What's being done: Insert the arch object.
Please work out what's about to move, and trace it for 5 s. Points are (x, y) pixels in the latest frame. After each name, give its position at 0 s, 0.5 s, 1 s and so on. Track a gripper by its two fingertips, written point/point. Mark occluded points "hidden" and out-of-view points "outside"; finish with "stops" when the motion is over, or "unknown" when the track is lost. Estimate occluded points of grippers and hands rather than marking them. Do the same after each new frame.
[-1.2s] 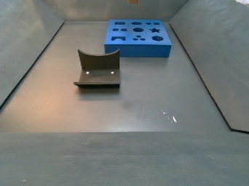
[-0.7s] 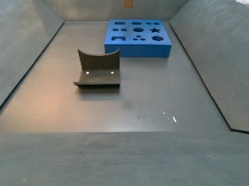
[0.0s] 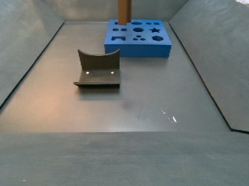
brown arch peg: (125, 7) (123, 8) (122, 10) (121, 13) (119, 17) (119, 19) (120, 21) (114, 24) (112, 24) (112, 24) (111, 26)
blue board with shaped holes: (138, 38) (138, 38) (138, 38) (138, 38) (138, 38) (138, 38) (138, 38) (134, 38) (131, 38) stops
robot gripper: outside outside outside outside (124, 5)/(118, 1) (125, 7)/(119, 2) (126, 10)/(120, 5) (120, 16)/(114, 11) (117, 18)/(111, 13) (117, 18)/(111, 13) (115, 21)/(110, 16)

